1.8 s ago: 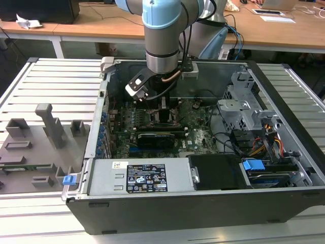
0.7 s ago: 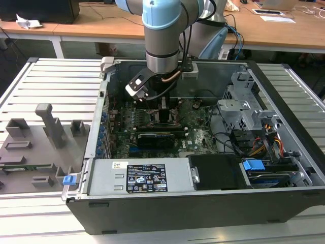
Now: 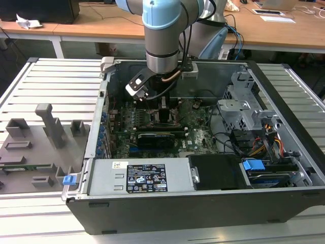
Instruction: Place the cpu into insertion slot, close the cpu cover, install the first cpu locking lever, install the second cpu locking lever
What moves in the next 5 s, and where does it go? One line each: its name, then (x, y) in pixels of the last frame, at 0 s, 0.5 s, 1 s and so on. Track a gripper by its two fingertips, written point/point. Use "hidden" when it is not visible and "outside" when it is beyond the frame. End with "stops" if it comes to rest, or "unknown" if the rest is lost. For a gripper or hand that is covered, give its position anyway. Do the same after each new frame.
gripper: (164, 124)/(163, 112) (164, 124)/(163, 112) (164, 122)/(163, 110) (164, 118)/(164, 111) (164, 116)/(164, 114) (164, 115)/(164, 115) (164, 115)/(164, 115) (164, 115)/(164, 115) (164, 113)/(164, 113) stops

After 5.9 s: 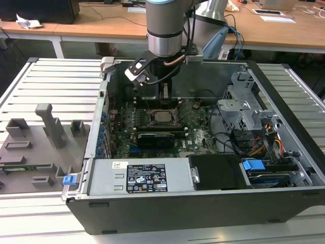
gripper: (165, 110)/(165, 110) (165, 111)/(165, 111) (164, 111)/(164, 110) (164, 106)/(164, 106) (164, 105)/(164, 105) (166, 105)/(166, 104) (170, 105)/(170, 104) (174, 105)/(174, 104) (183, 104)/(183, 103) (185, 103)/(185, 103) (188, 103)/(188, 102)

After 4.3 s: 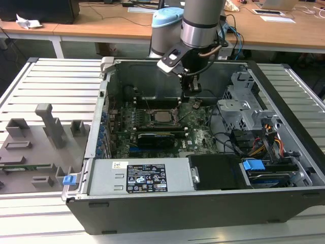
gripper: (185, 103)/(185, 103) (187, 103)/(187, 102) (190, 103)/(190, 103) (192, 103)/(192, 103) (193, 103)/(193, 103) (195, 103)/(195, 103) (196, 105)/(196, 104) (196, 106)/(195, 105) (195, 106)/(195, 106) stops

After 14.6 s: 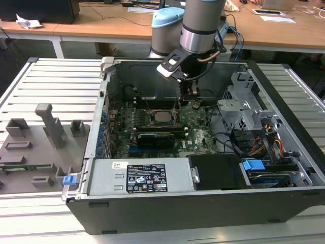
metal cpu cover: (175, 110) (173, 111) (170, 113) (168, 115) (165, 116) stops
gripper: (183, 107)/(183, 106) (183, 107)/(183, 106) (182, 107)/(182, 106) (180, 107)/(180, 107) (178, 109)/(178, 109) (175, 110)/(175, 110) (168, 110)/(168, 110) (165, 110)/(165, 110) stops

